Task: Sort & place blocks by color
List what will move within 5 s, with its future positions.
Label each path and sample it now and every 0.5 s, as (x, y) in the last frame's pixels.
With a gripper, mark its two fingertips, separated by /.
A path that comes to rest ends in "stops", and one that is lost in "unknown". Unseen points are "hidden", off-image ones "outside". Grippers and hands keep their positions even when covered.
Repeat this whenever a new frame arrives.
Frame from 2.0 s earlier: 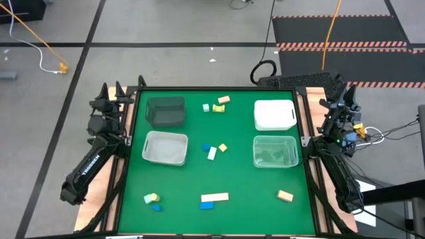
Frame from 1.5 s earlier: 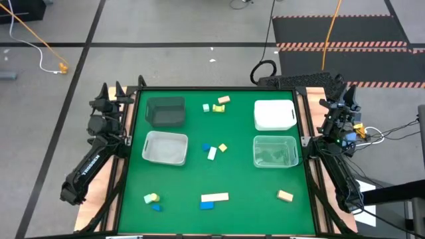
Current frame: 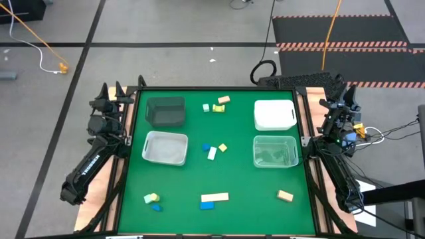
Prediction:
robot's left gripper: (106, 82)/(118, 81) (106, 82)/(118, 81) (106, 82)/(118, 81) (130, 84)/(138, 89) (142, 91)/(144, 97) (142, 91)/(143, 96) (145, 93)/(147, 97) (151, 95)/(154, 99) (174, 97)/(178, 103) (197, 104)/(202, 113) (209, 104)/(214, 114)

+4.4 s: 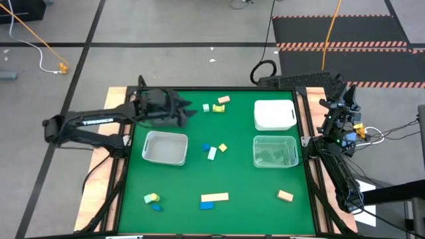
mint green cube: (206, 108) (206, 108) (206, 108) (206, 108) (206, 108) (205, 104) hidden hidden hidden hidden (169, 117)
robot's left gripper: (193, 103)/(198, 111) (209, 105)/(213, 115) (208, 101)/(212, 111) (205, 99)/(208, 111) (206, 103)/(208, 112) (206, 102)/(208, 106) (198, 82)/(202, 85) (169, 97)/(174, 99) (165, 106)/(171, 107) (169, 109)/(176, 108) (185, 126)/(192, 129)

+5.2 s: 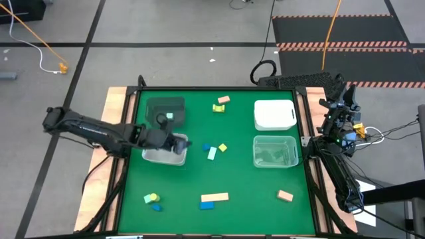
yellow cylinder block: (155, 197) (155, 197) hidden hidden hidden hidden hidden (189, 169) hidden hidden hidden
robot's left gripper: (186, 140)/(193, 143) (173, 179)/(179, 181) (157, 192)/(165, 197) (148, 191)/(159, 197) (149, 193)/(159, 200) (153, 195)/(159, 199) (165, 190)/(169, 193) (183, 173)/(185, 178) (199, 153)/(202, 159) (200, 138)/(203, 143) (172, 135)/(177, 137)

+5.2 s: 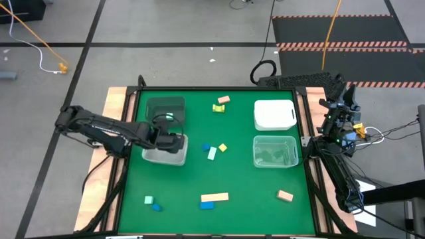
blue triangular block: (156, 207) (156, 207) (156, 207) (156, 207) hidden hidden hidden hidden (192, 165) (205, 137) (215, 129)
robot's left gripper: (169, 136)/(175, 137) (166, 139)/(172, 140) (175, 142)/(182, 149) (174, 173)/(172, 186) (161, 202)/(156, 216) (161, 201)/(156, 214) (159, 205)/(157, 210) (170, 197)/(169, 201) (197, 162)/(196, 167) (208, 131)/(209, 135) (218, 126)/(219, 129)
robot's right gripper: (344, 83)/(352, 85) (344, 83)/(352, 85) (344, 83)/(352, 85) (344, 83)/(352, 85) (344, 83)/(352, 85) (344, 83)/(352, 85) (344, 83)/(352, 85) (344, 83)/(352, 85) (344, 83)/(352, 85) (344, 83)/(352, 85) (329, 89)/(323, 85)

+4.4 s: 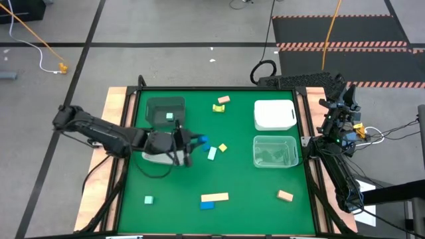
blue triangular block: (203, 139) (215, 129) (216, 128) (218, 127) (219, 124) (220, 119) (220, 112) (220, 109) (220, 110) (233, 119) (239, 111)
robot's left gripper: (206, 136)/(207, 140) (218, 126)/(219, 129) (219, 127)/(220, 130) (221, 127)/(222, 130) (224, 122)/(224, 126) (224, 119)/(224, 122) (223, 108)/(224, 111) (223, 108)/(224, 111) (224, 110)/(225, 112) (236, 119)/(237, 121) (241, 110)/(242, 112)
robot's right gripper: (344, 83)/(352, 85) (336, 87)/(331, 83) (321, 94)/(312, 90) (327, 96)/(315, 92) (343, 104)/(331, 96) (339, 96)/(327, 88) (319, 76)/(310, 71) (287, 83)/(281, 83) (266, 105)/(258, 105) (258, 93)/(254, 86) (253, 103)/(248, 98)

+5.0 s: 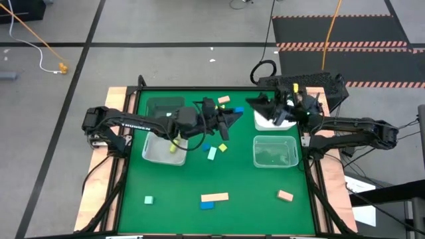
blue triangular block: (239, 111) (238, 114) (238, 117) (237, 119) (237, 119) (238, 119) (238, 122) (235, 122) stops
robot's left gripper: (241, 110)/(242, 112) (240, 113)/(242, 115) (240, 118)/(242, 120) (240, 117)/(242, 119) (240, 116)/(242, 119) (240, 117)/(242, 119) (241, 120)/(242, 123) (238, 121)/(240, 125) (237, 117)/(239, 121) (237, 114)/(239, 118) (236, 115)/(239, 121)
robot's right gripper: (253, 103)/(248, 98) (244, 114)/(242, 108) (239, 115)/(236, 108) (237, 117)/(235, 113) (237, 118)/(236, 116) (240, 123)/(235, 116) (238, 123)/(233, 119) (237, 120)/(232, 117) (235, 118)/(232, 115) (232, 120)/(231, 119) (232, 119)/(231, 117)

